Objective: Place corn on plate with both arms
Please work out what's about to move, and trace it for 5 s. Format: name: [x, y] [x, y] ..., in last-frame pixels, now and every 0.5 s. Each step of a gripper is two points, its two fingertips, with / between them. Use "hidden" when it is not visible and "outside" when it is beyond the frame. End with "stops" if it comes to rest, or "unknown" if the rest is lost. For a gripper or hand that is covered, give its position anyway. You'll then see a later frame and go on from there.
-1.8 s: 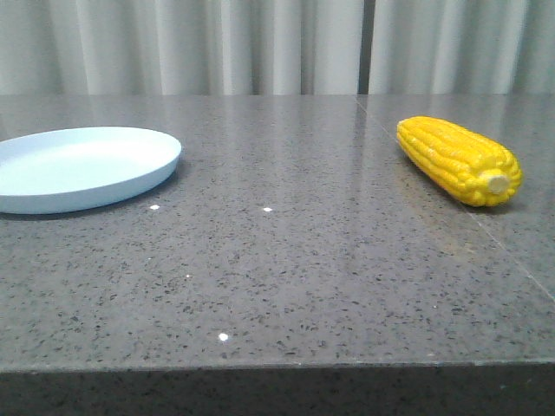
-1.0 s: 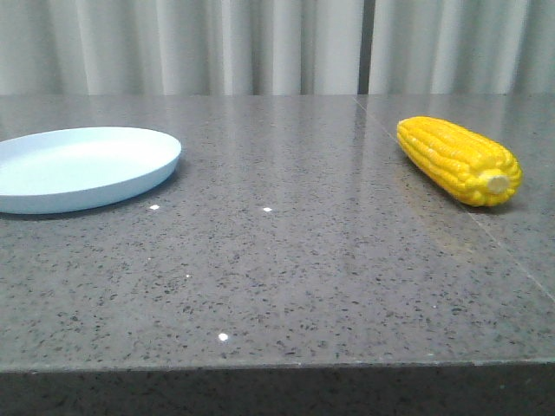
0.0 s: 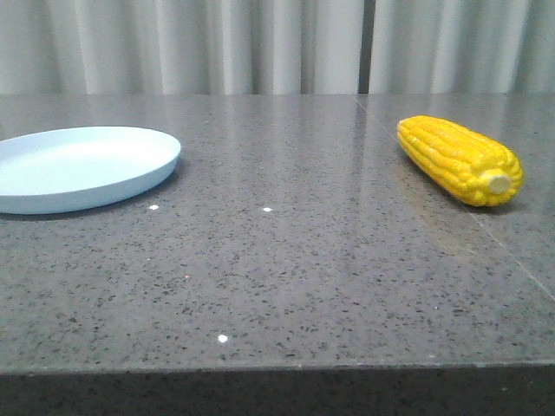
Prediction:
light blue plate: [69, 169] [69, 169] [69, 169] [69, 169] [69, 169] [69, 169] [79, 170] [155, 142] [240, 166] [245, 176] [245, 177]
robot's left gripper: outside outside outside outside outside outside/[10, 150] outside [54, 125]/[56, 125] [148, 146]/[150, 146] [142, 156]/[157, 151] [84, 86]/[129, 74]

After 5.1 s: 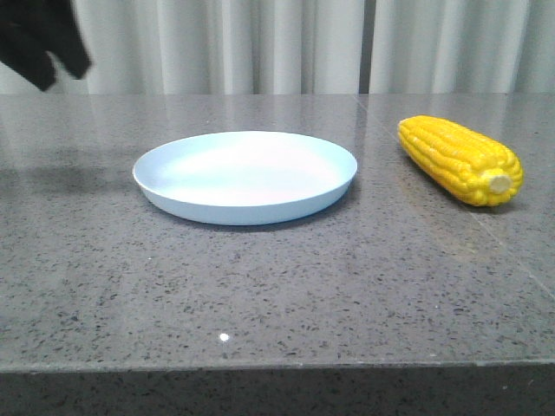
yellow corn cob: [460, 160] [460, 160] [460, 160] [460, 160] [460, 160] [460, 160] [457, 135] [332, 74] [266, 133] [263, 148] [263, 152]
robot's left gripper: [46, 67]/[75, 60] outside outside outside stops
robot's right gripper: outside outside outside outside [536, 33]/outside [420, 134]/[488, 146] [428, 141]/[472, 150] [303, 63]/[350, 73] [236, 118]/[282, 125] [230, 134]/[294, 142] [261, 5]/[331, 25]

